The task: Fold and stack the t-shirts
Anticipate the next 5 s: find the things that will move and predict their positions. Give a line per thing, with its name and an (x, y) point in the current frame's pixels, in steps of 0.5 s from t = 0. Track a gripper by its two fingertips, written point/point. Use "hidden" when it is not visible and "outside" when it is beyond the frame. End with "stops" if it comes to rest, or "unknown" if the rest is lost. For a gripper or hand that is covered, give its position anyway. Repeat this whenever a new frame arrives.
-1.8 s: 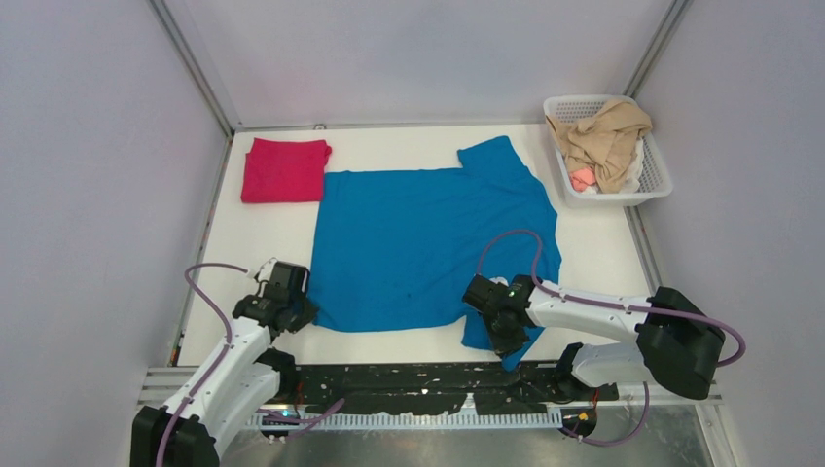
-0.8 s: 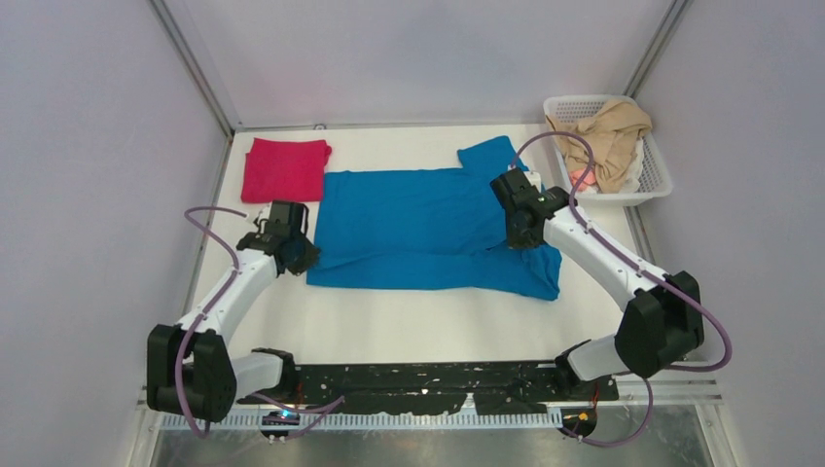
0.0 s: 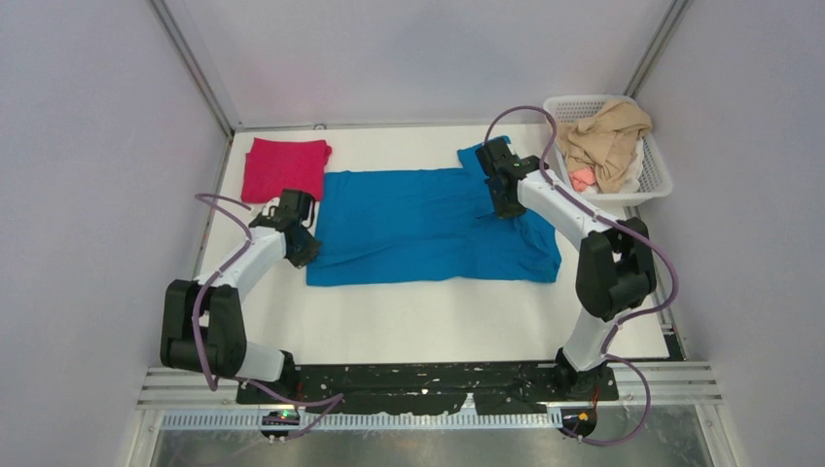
blue t-shirt: (438, 219) (438, 219) (438, 219) (438, 219) (438, 219) (438, 219) (438, 222) (438, 238) (438, 254) (438, 268) (436, 273)
robot's left gripper: (310, 259)/(310, 258) (293, 257)/(322, 232) (322, 259)/(353, 238) (322, 274)/(353, 254) (322, 274)/(352, 255) (319, 275)/(350, 256) (317, 273)/(349, 254) (316, 286)/(347, 266) (313, 305)/(344, 286) (307, 322)/(339, 302) (304, 336)/(335, 314)
robot's right gripper: (513, 215)/(515, 215) (495, 200)/(528, 191) (457, 241)/(489, 240) (493, 198)/(527, 200) (495, 212)/(529, 206) (520, 228)/(551, 214) (500, 219)/(535, 212) (471, 271)/(504, 271) (467, 308)/(500, 307) (481, 325)/(516, 326) (485, 305)/(522, 305)

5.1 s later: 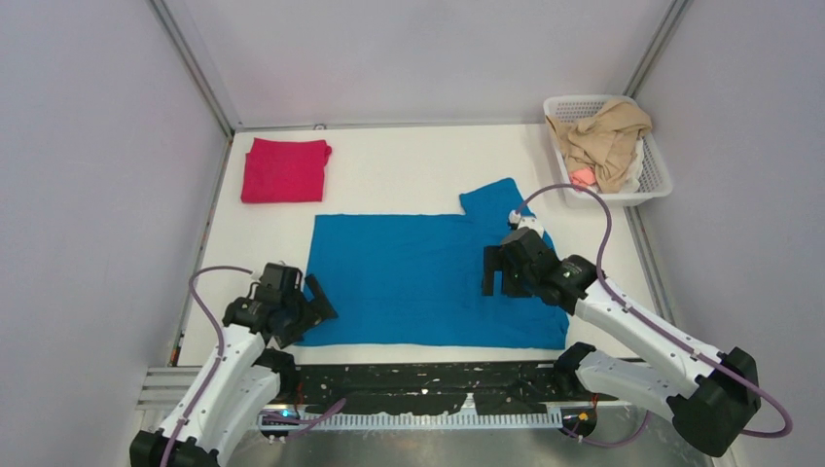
robot's left gripper: (302, 336)/(334, 314) (298, 220)/(332, 201) (301, 210)/(327, 193) (310, 220)/(329, 203) (320, 221)/(331, 205) (335, 216)/(338, 212) (340, 220)/(340, 220) (333, 226)/(339, 221) (317, 230)/(330, 222) (319, 234)/(332, 227) (327, 234)/(328, 233)
robot's right gripper: (484, 286)/(521, 286) (501, 185)/(537, 194) (497, 162)/(530, 170) (493, 159)/(524, 167) (495, 162)/(525, 173) (499, 162)/(530, 173) (496, 165)/(525, 177) (492, 161)/(521, 173) (495, 162)/(525, 174) stops

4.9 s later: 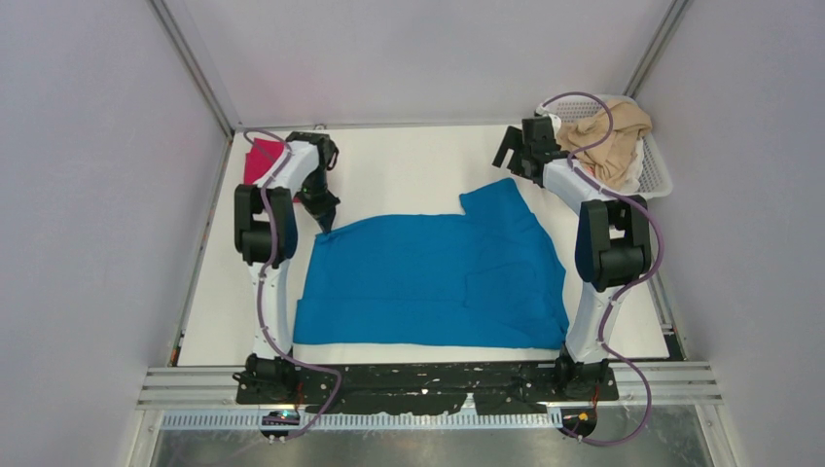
robot's left gripper: (327, 233)/(328, 233) (327, 228)/(328, 228) (322, 227)/(323, 226) (322, 225)/(323, 225) (309, 221)/(336, 207) (315, 218)/(340, 196) (321, 213)/(344, 192) (328, 208)/(344, 193) (333, 209)/(342, 201) (337, 207)/(338, 206) (333, 206)/(334, 206)
robot's right gripper: (499, 162)/(530, 173) (493, 159)/(525, 167) (489, 167)/(518, 175) (498, 178)/(511, 180) (506, 181)/(507, 181) (521, 171)/(522, 171) (532, 162)/(534, 162) stops

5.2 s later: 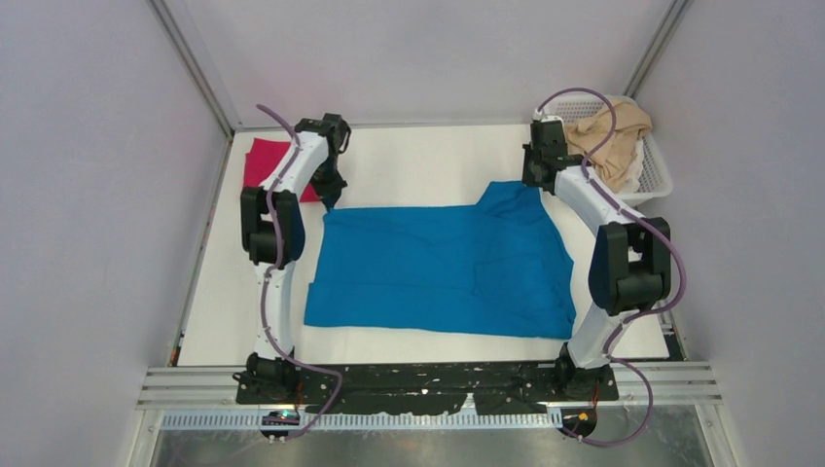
blue t-shirt: (445, 263) (445, 266) (443, 274) (442, 281) stops
robot's left gripper: (329, 209)/(330, 208) (329, 217)/(330, 217) (330, 227)/(331, 226) (328, 240)/(329, 240) (328, 243)/(329, 243) (327, 261)/(330, 261) (293, 269)/(331, 258) (338, 267)/(374, 259) (338, 270)/(374, 262) (334, 269)/(370, 261) (333, 276)/(368, 268)
robot's right gripper: (531, 179)/(532, 179) (536, 191)/(537, 191) (544, 208)/(546, 208) (552, 230)/(554, 231) (559, 242)/(560, 242) (560, 259)/(563, 260) (543, 278)/(579, 296) (495, 250)/(527, 261) (486, 263)/(518, 270) (478, 323)/(510, 320) (495, 304)/(528, 318)

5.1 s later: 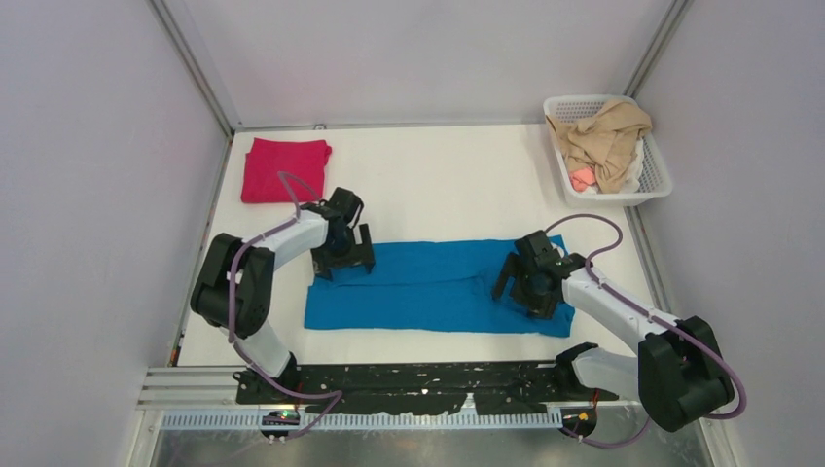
blue t-shirt: (440, 286) (431, 265) (427, 247) (427, 236) (427, 236) (427, 236) (427, 236) (427, 236) (427, 238) (428, 246) (429, 232)
robot's left gripper: (333, 278)/(368, 269) (340, 292)/(376, 281) (392, 304)/(427, 293) (404, 322)/(441, 317) (346, 314)/(383, 309) (376, 326)/(382, 326) (379, 329)/(380, 329) (381, 327)/(383, 326) (381, 328)/(382, 328) (375, 347)/(376, 347) (387, 309)/(388, 309)
robot's right gripper: (495, 298)/(528, 314) (483, 237)/(513, 250) (452, 173)/(480, 181) (426, 148)/(450, 157) (454, 146)/(489, 147) (461, 263)/(497, 258) (453, 330)/(485, 315) (455, 347)/(475, 338) (455, 337)/(458, 336) (465, 357)/(466, 356) (463, 311)/(464, 311)

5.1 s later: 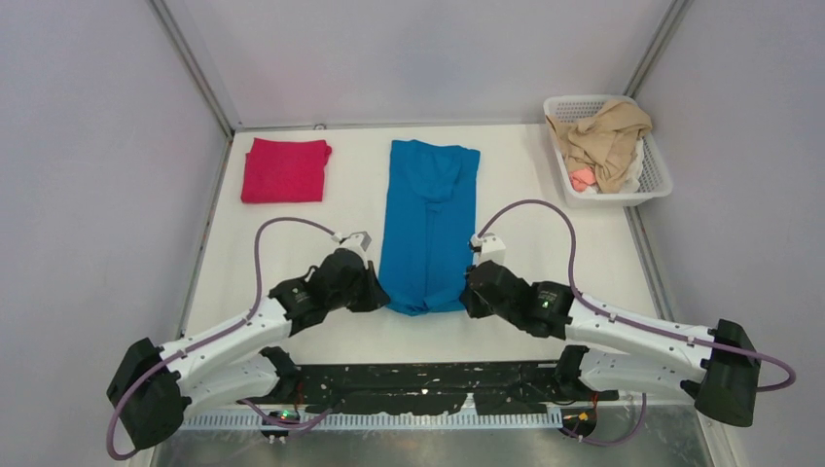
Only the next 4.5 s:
blue t-shirt: (429, 228) (429, 214) stops
robot's left gripper: (387, 297)/(388, 297) (386, 235)/(387, 235) (392, 215)/(393, 215) (395, 210)/(396, 210) (387, 212)/(406, 208) (368, 222)/(401, 215) (374, 260)/(393, 254) (385, 262)/(388, 261) stops
robot's right gripper: (463, 298)/(464, 297) (466, 237)/(468, 237) (468, 218)/(469, 218) (468, 212)/(469, 212) (462, 209)/(477, 210) (460, 217)/(492, 220) (456, 257)/(484, 263) (455, 260)/(482, 265) (454, 269)/(473, 273) (465, 270)/(474, 271)

